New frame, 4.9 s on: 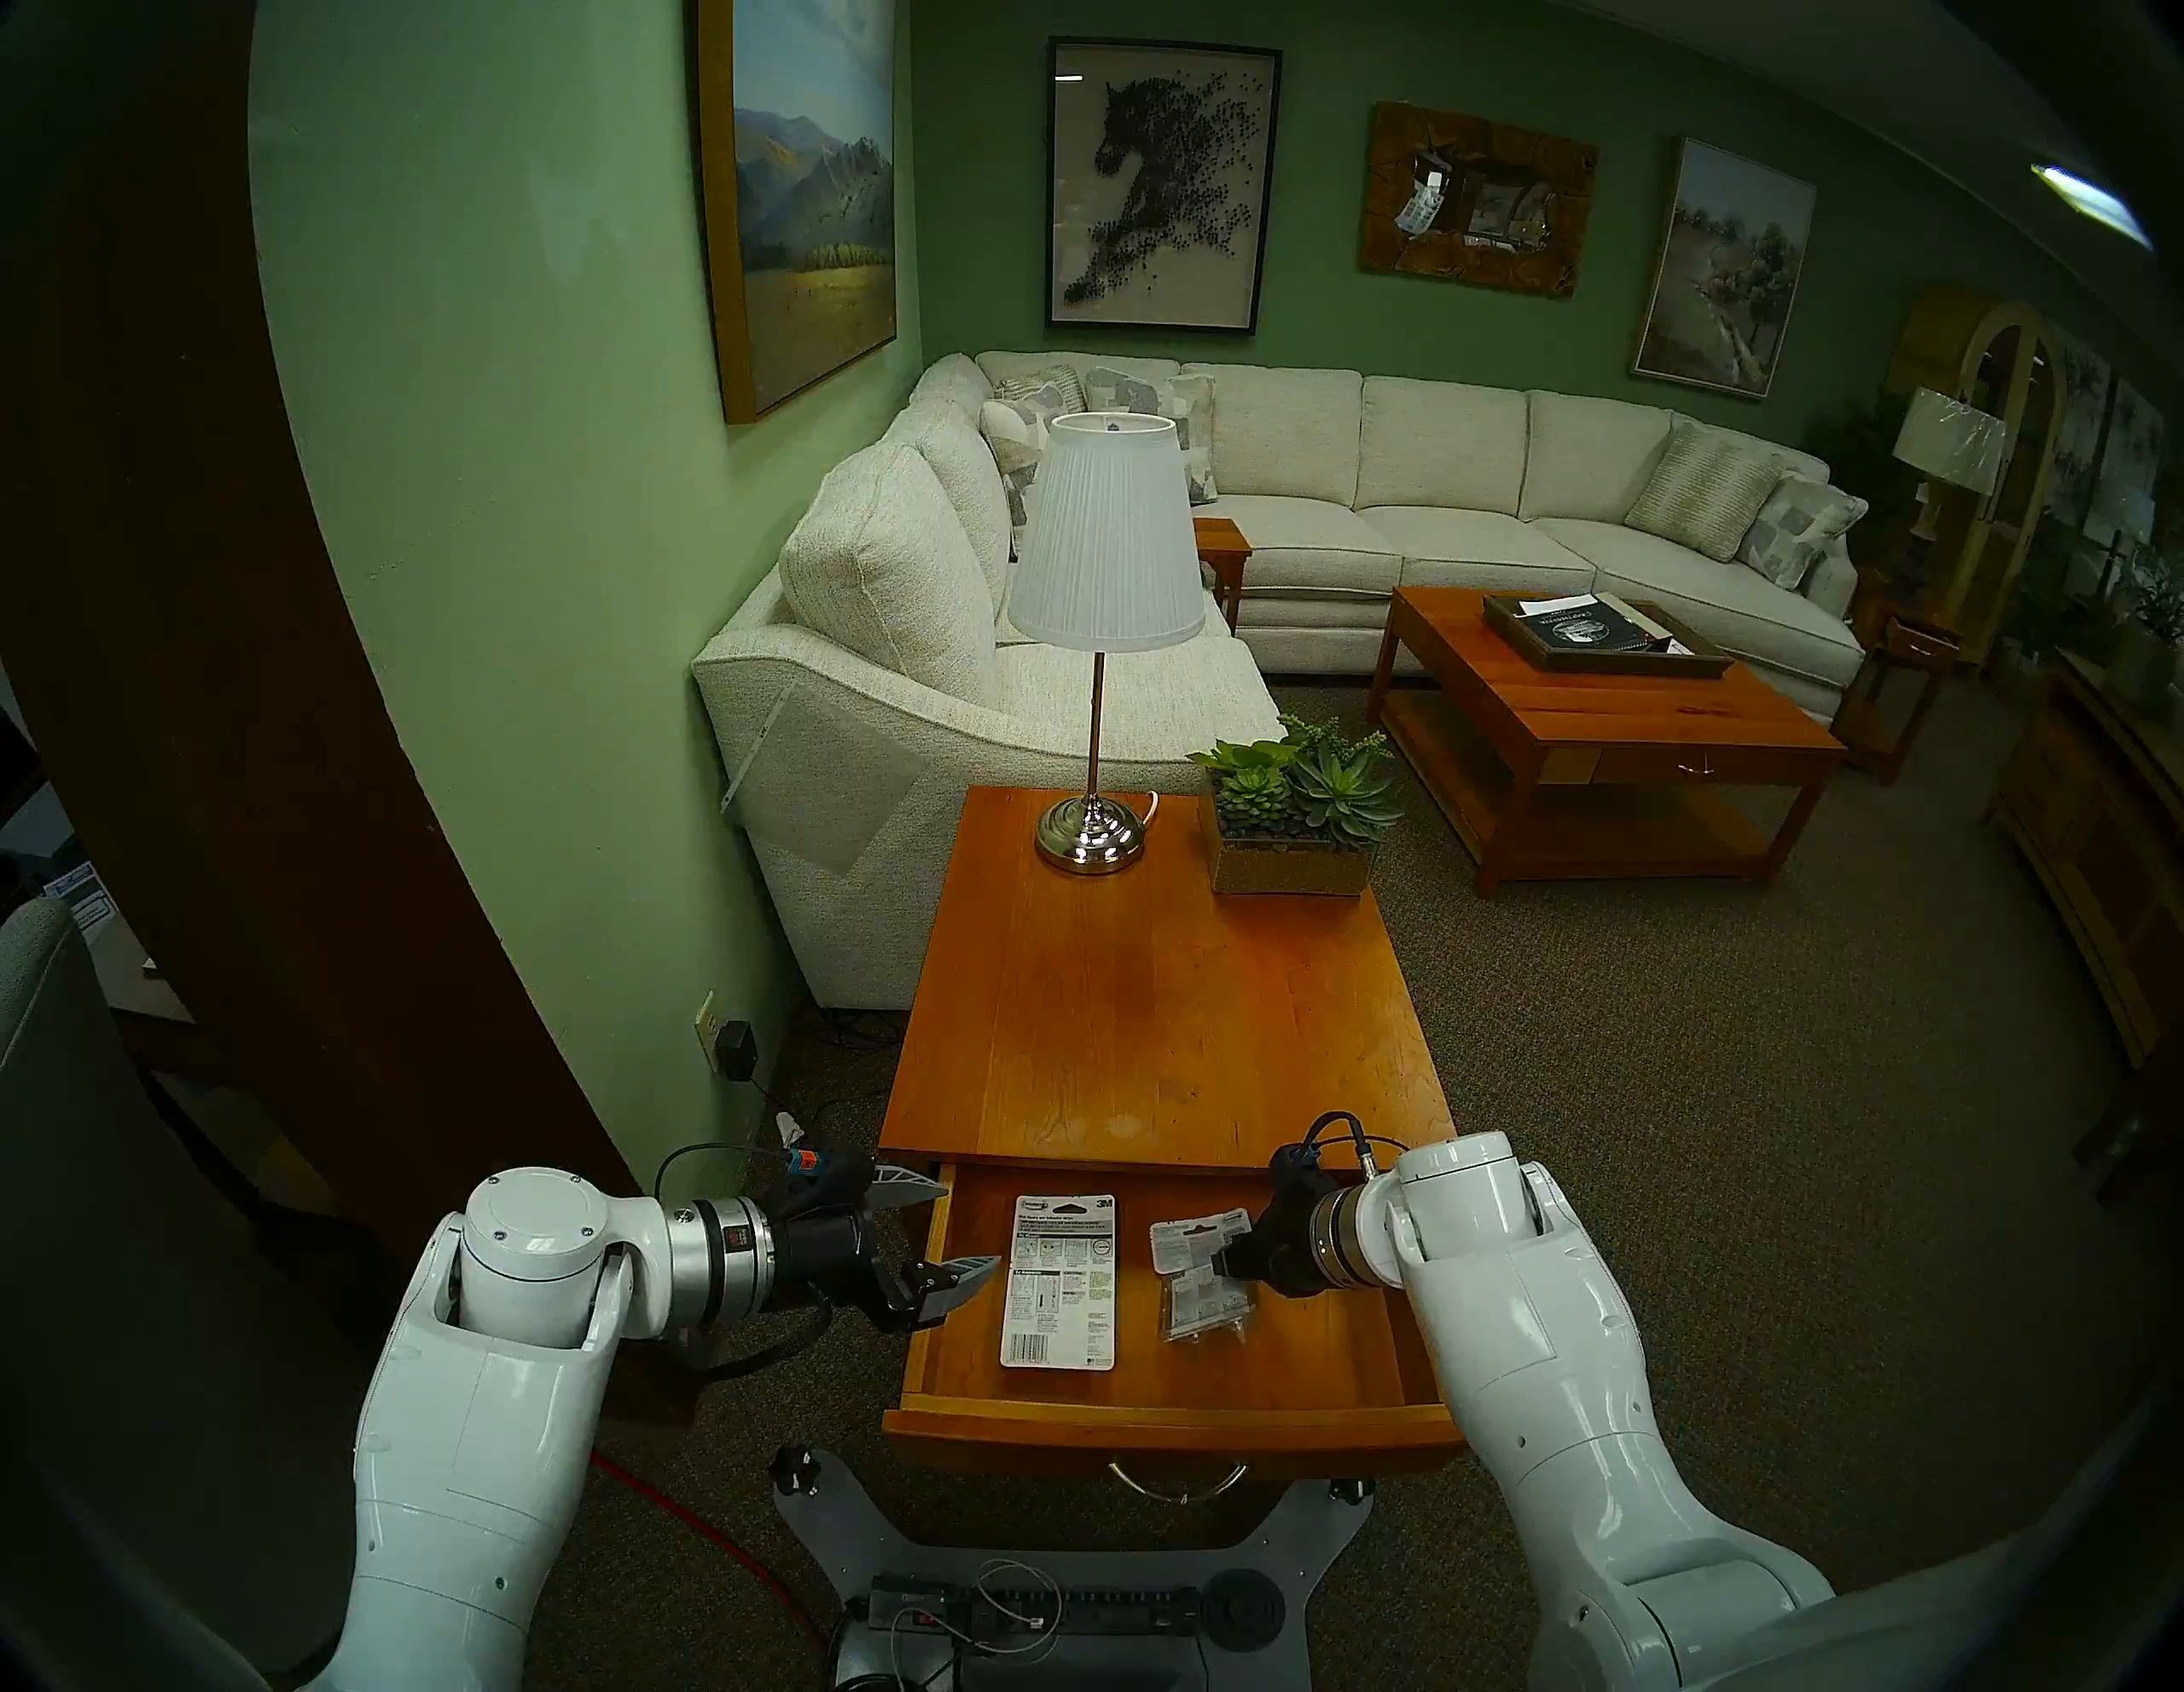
clear blister pack with white labels: [1205, 1276] [1205, 1289] [1211, 1296] [1228, 1270] [1258, 1204] [1273, 1101] [1257, 1066] stops
robot's right gripper: [1262, 1256]/[1249, 1259] [1266, 1256]/[1264, 1256] [1254, 1247]/[1252, 1247] [1267, 1240]/[1265, 1241] [1298, 1172]/[1296, 1173] [1323, 1052]/[1322, 1053] [1295, 1020]/[1293, 1021] [1286, 1031]/[1284, 1032] [1286, 1019]/[1284, 1020] [1302, 1010]/[1284, 1015] [1304, 989]/[1257, 1005]

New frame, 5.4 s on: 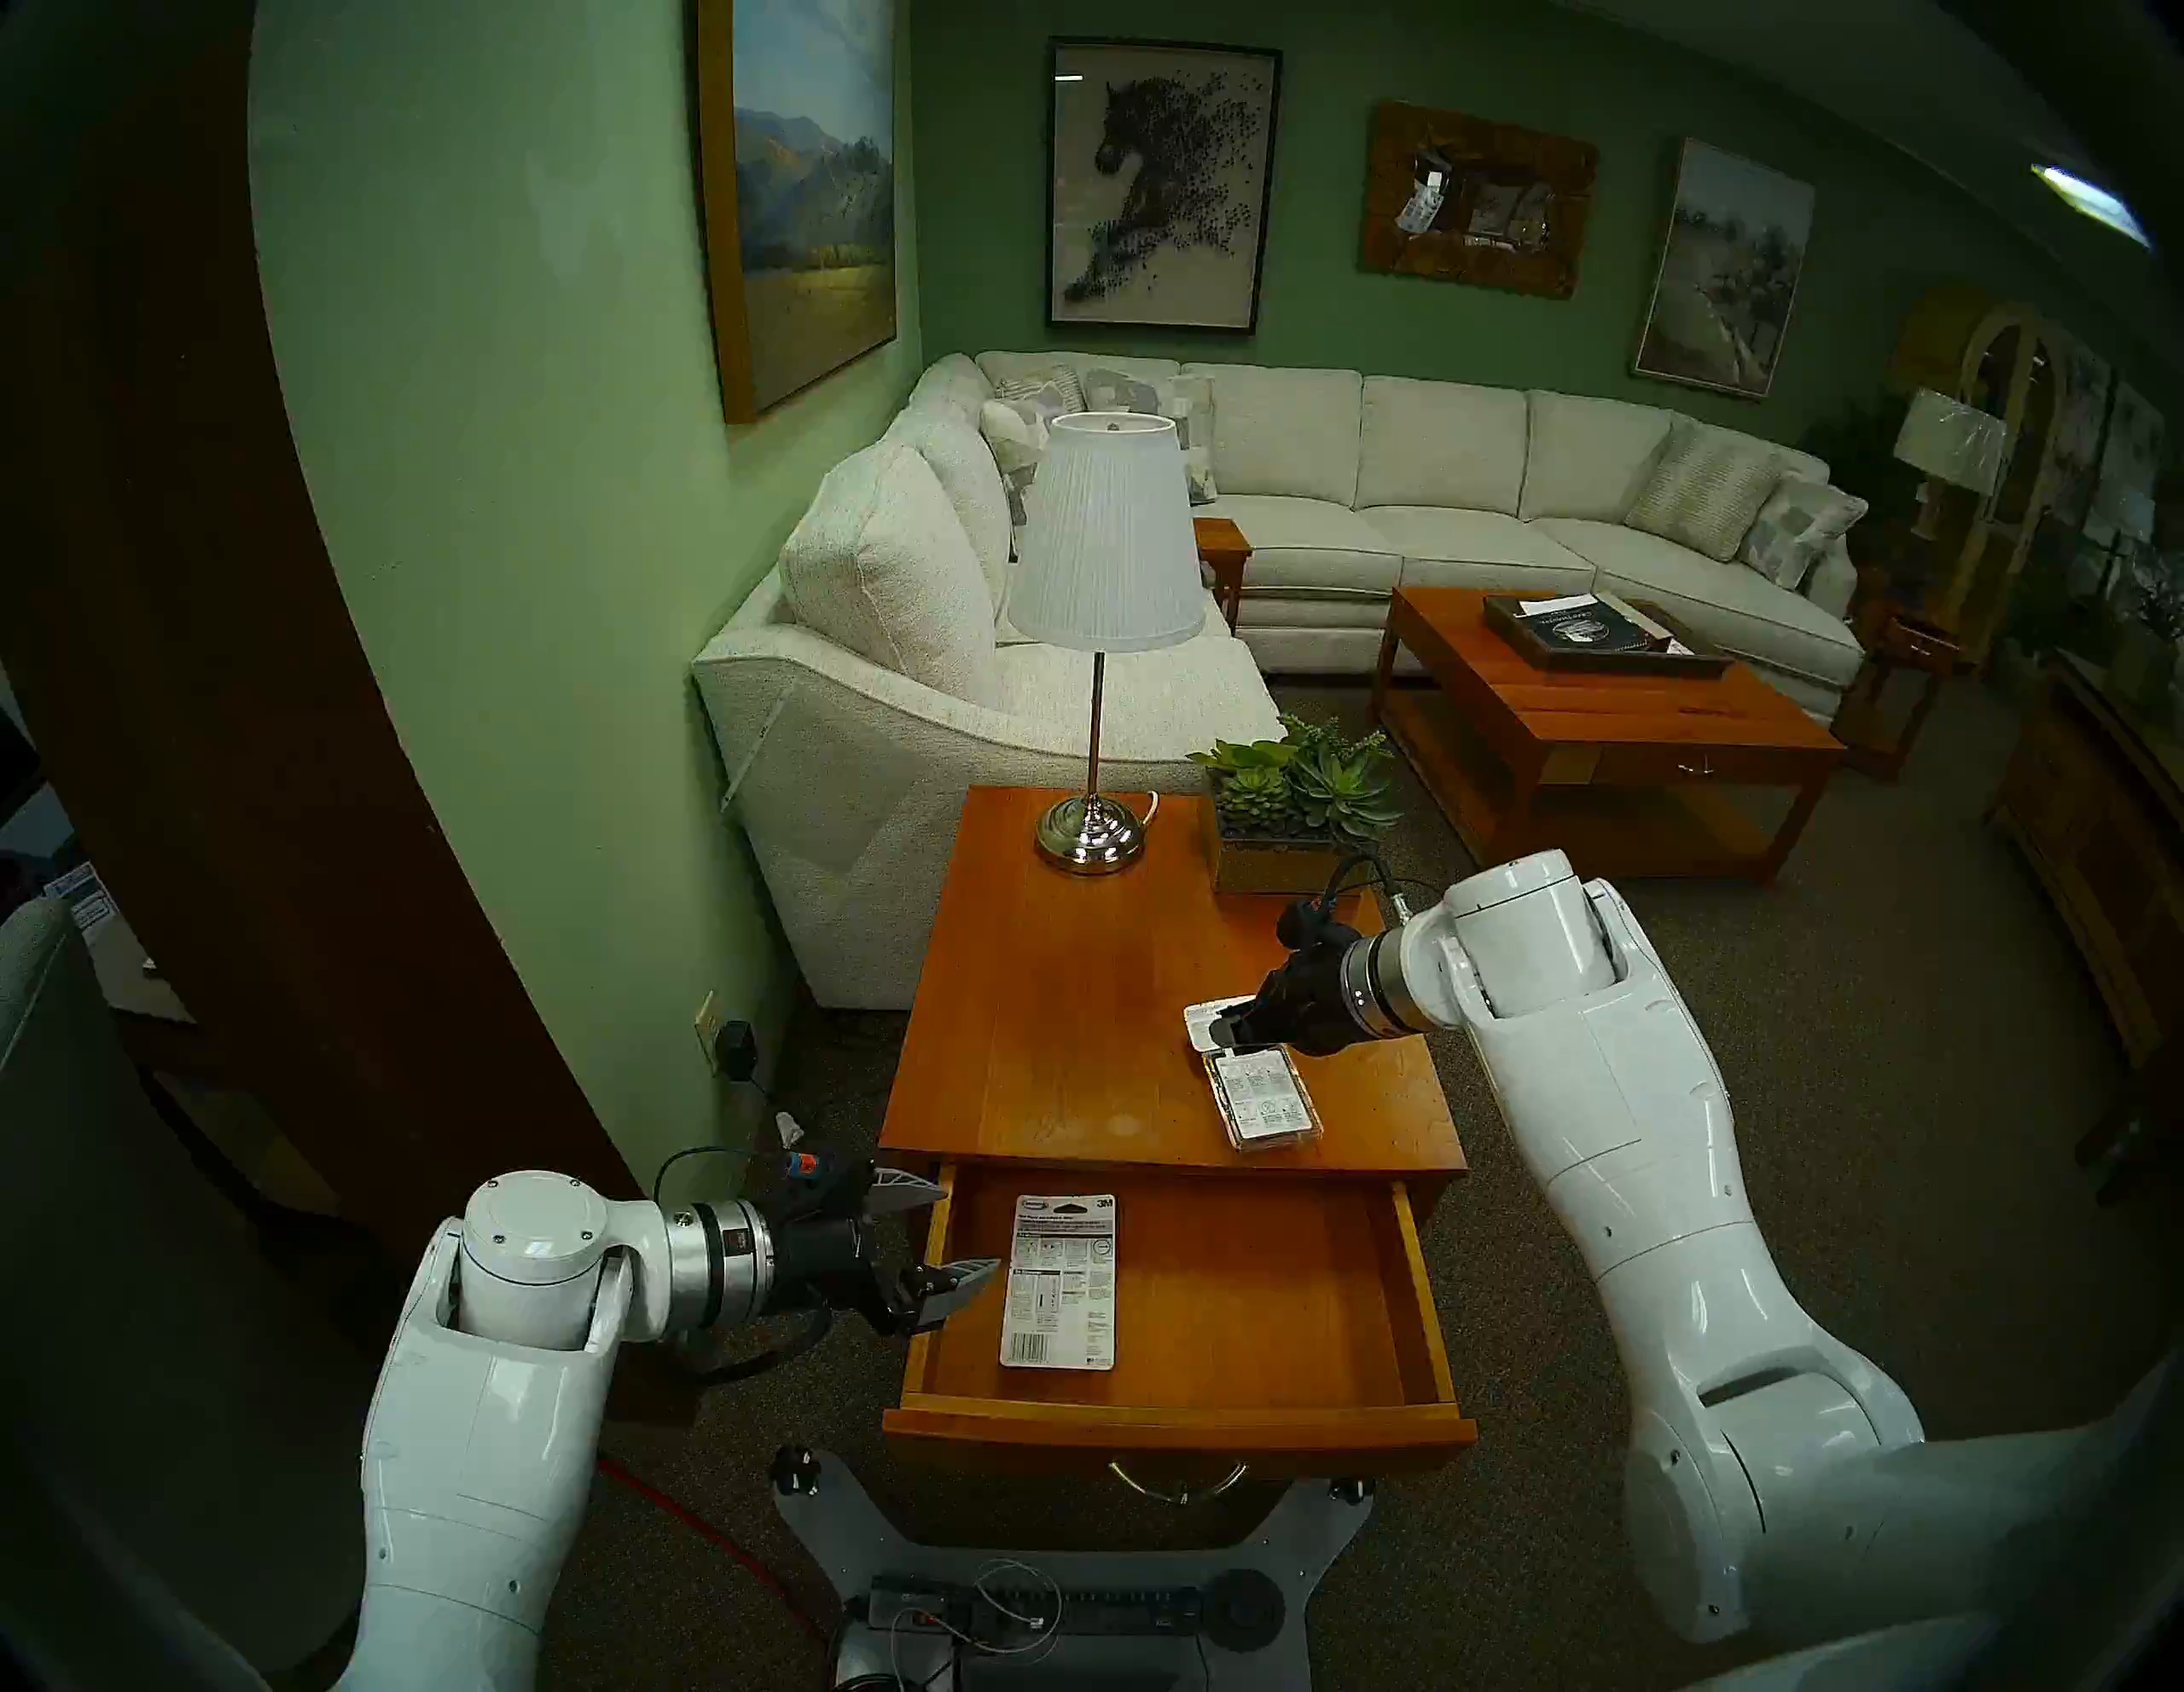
robot's left gripper: [904, 1193]/[952, 1262] [904, 1193]/[952, 1263] [904, 1195]/[952, 1264] [904, 1195]/[952, 1264] [904, 1193]/[952, 1263] [903, 1195]/[951, 1264] [903, 1194]/[951, 1263] [912, 1202]/[964, 1267] [943, 1244]/[998, 1300] [935, 1240]/[999, 1285] [948, 1243]/[1015, 1290]
robot's right gripper: [1288, 1017]/[1243, 1035] [1320, 1079]/[1276, 1098] [1331, 1161]/[1283, 1187] [1353, 1217]/[1299, 1258] [1391, 1217]/[1330, 1280] [1383, 1243]/[1319, 1306] stops

